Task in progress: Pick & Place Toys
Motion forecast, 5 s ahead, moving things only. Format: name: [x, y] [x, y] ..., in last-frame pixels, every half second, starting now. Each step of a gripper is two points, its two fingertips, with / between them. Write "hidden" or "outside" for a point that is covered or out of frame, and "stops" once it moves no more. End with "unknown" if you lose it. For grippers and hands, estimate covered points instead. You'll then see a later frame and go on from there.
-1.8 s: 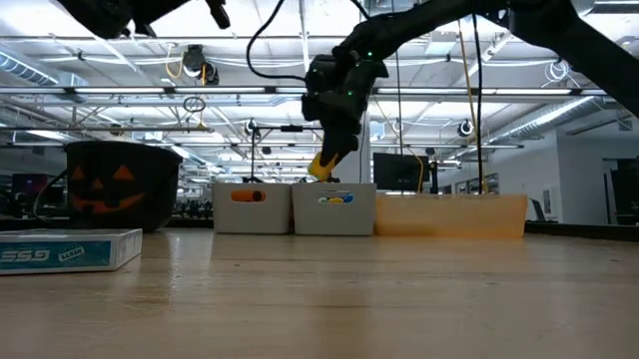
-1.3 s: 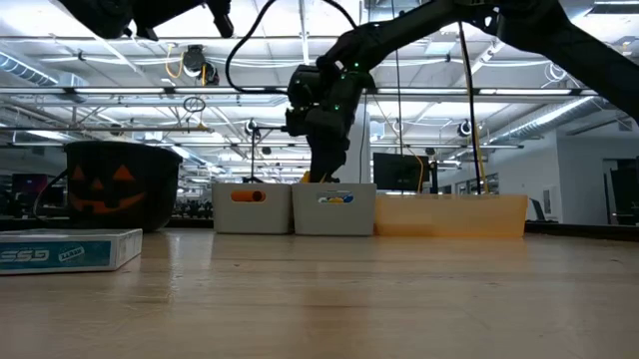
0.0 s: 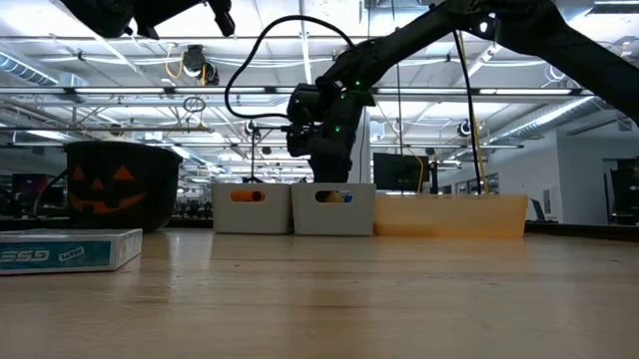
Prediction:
robot's left gripper: outside outside outside outside [210, 11]/outside [178, 61]/[198, 24] [147, 59]/[199, 30] [93, 75]/[159, 63] [71, 95]/[148, 87] [43, 126]/[152, 118] [36, 184]/[154, 174]
robot's right gripper: [318, 208]/[321, 210] [315, 155]/[318, 160] [283, 95]/[293, 108] [279, 12]/[290, 30] outside/[325, 14] outside/[391, 21] [422, 10]/[420, 33] [424, 8]/[421, 32] [428, 6]/[423, 32] [429, 9]/[424, 34] [431, 13]/[426, 37]

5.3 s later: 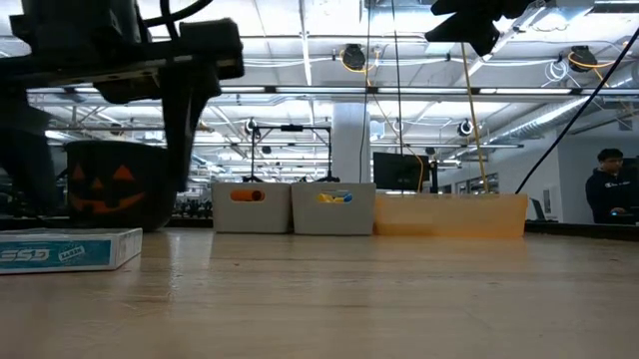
teal and white box: [62, 250] [62, 250] [62, 250] [62, 250] [63, 250] [58, 250] [56, 250] [73, 238] hidden hidden hidden
robot's left gripper: [60, 206]/[177, 188] outside/[122, 197] [8, 214]/[135, 217] outside/[125, 243] [13, 238]/[138, 242] [10, 239]/[135, 244] [19, 253]/[131, 254] [34, 247]/[133, 249] [155, 159]/[221, 141] [285, 14]/outside outside
robot's right gripper: [431, 13]/[426, 37] [431, 13]/[426, 38] [434, 20]/[428, 43] [434, 20]/[428, 43] [434, 20]/[428, 43] [434, 20]/[428, 43] [434, 20]/[428, 43] [434, 20]/[428, 43] [432, 16]/[427, 40] outside outside

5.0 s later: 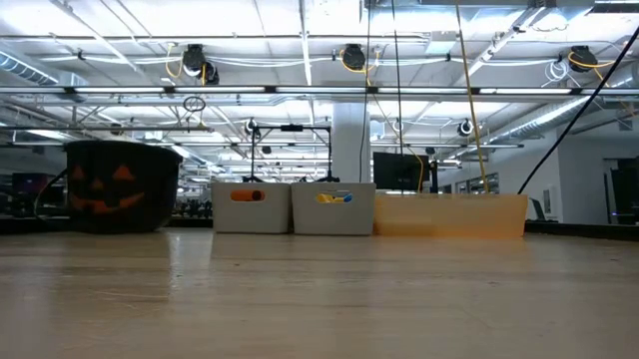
teal and white box: hidden hidden hidden hidden hidden hidden hidden hidden [416, 88] [433, 141] [450, 194]
robot's left gripper: outside outside outside outside outside outside outside outside [305, 5]/outside outside [312, 1]/outside
robot's right gripper: outside outside outside outside outside outside outside [390, 1]/[390, 9] [422, 83]/[425, 88] [450, 146]/[454, 150] [448, 183]/[453, 187]

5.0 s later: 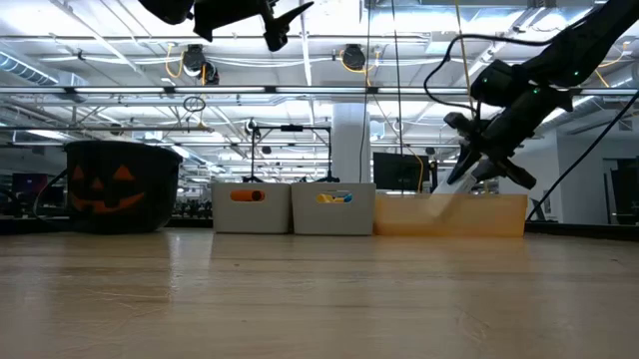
teal and white box: [450, 194] [452, 204] [455, 208] [456, 216] [456, 222] stops
robot's left gripper: [312, 1]/outside [312, 4]/outside [312, 4]/outside [312, 4]/outside [312, 4]/outside [297, 7]/outside [228, 1]/outside [174, 24]/outside [145, 70]/[164, 41] [118, 89]/[144, 64] [131, 131]/[157, 105]
robot's right gripper: [448, 183]/[453, 187] [451, 196]/[457, 200] [451, 195]/[460, 202] [450, 191]/[464, 202] [456, 172]/[469, 184] [435, 92]/[440, 106] [459, 28]/[459, 32] [471, 20]/[471, 20] [472, 51]/[472, 51] [486, 65]/[486, 65] [482, 95]/[482, 95]

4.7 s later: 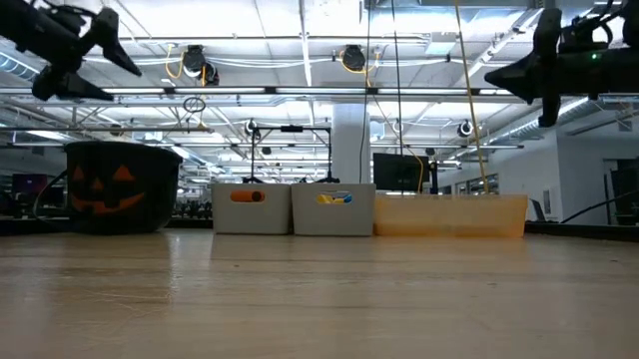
robot's left gripper: [118, 100]/[145, 76] [136, 139]/[161, 112] [164, 112]/[174, 90] [175, 94]/[173, 83] [182, 103]/[175, 91] [183, 117]/[175, 103] [182, 120]/[176, 99] [181, 124]/[180, 103] [180, 122]/[181, 108] [181, 115]/[181, 110] [181, 107]/[181, 107]
robot's right gripper: [484, 77]/[484, 77] [481, 99]/[481, 99] [480, 102]/[480, 102] [481, 95]/[481, 95] stops

